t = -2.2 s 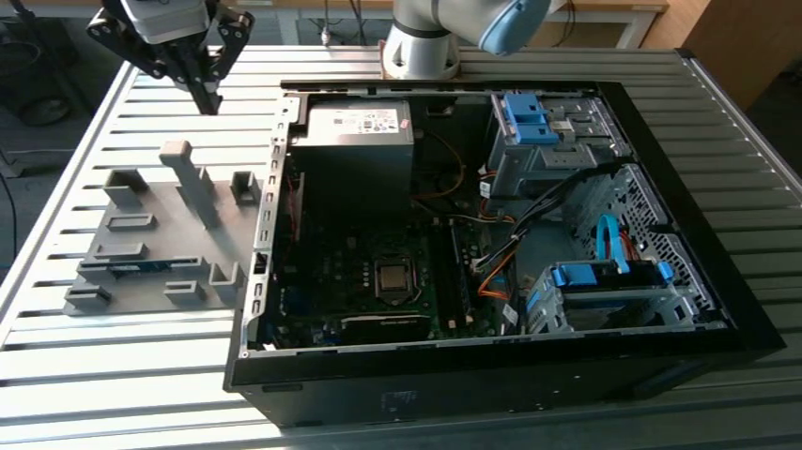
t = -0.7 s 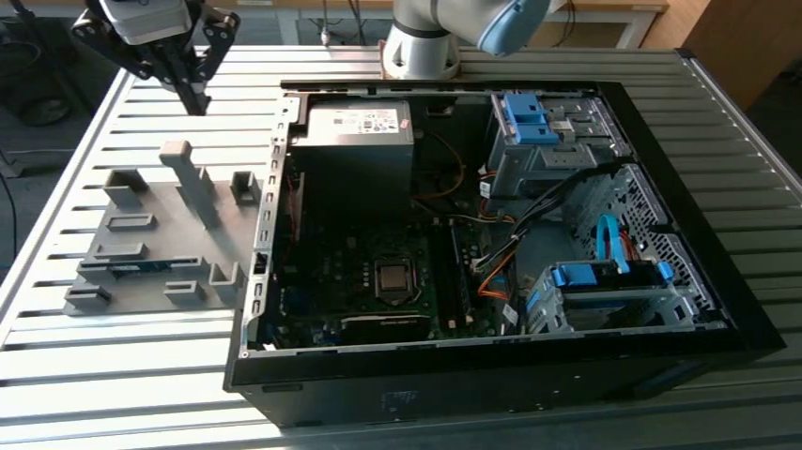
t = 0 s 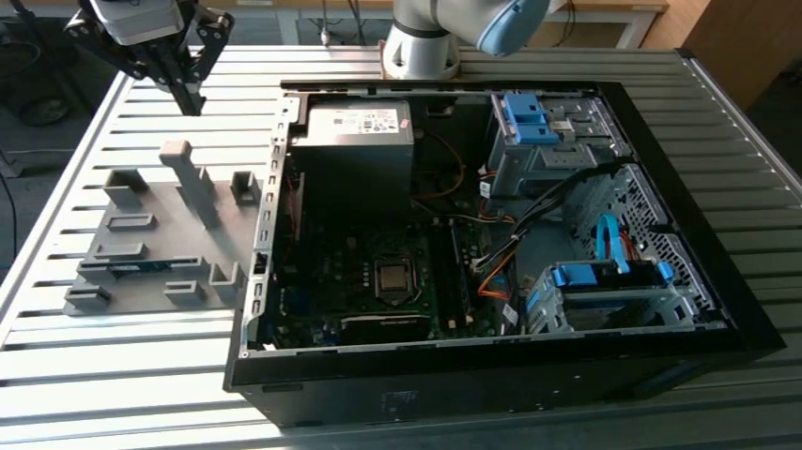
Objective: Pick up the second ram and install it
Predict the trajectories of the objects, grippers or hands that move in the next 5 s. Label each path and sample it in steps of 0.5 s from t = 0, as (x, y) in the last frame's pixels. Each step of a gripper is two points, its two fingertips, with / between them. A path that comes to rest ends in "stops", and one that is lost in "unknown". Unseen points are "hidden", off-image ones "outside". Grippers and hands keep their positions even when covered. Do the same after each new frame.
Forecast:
gripper: (197, 112)/(196, 112) (193, 112)/(193, 112) (189, 112)/(188, 112) (185, 112)/(184, 112) (181, 112)/(180, 112) (177, 112)/(176, 112) (173, 113)/(173, 113) (169, 113)/(169, 113) (164, 113)/(164, 113) (158, 113)/(158, 113) (147, 114)/(146, 114)

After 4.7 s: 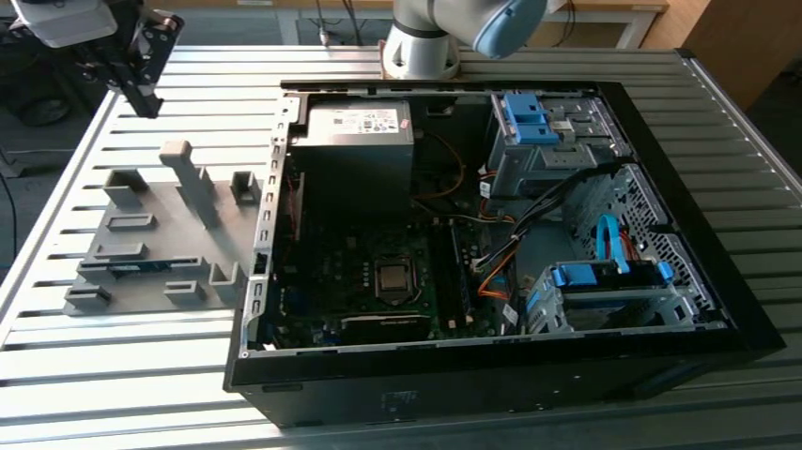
gripper: (154, 113)/(154, 113) (142, 114)/(141, 114) (137, 117)/(136, 117) (132, 122)/(132, 122) (118, 128)/(118, 128) (96, 131)/(96, 131) (83, 133)/(83, 133) stops

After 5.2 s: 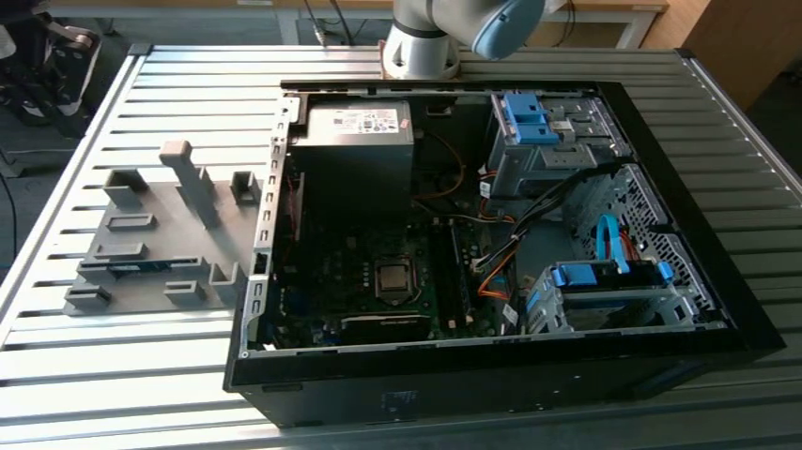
gripper: (81, 133)/(80, 133) (79, 133)/(78, 133) (77, 135)/(76, 135) (77, 135)/(76, 135) (76, 136)/(76, 136) (76, 137)/(75, 137) (75, 137)/(74, 138) (70, 139)/(69, 139) stops

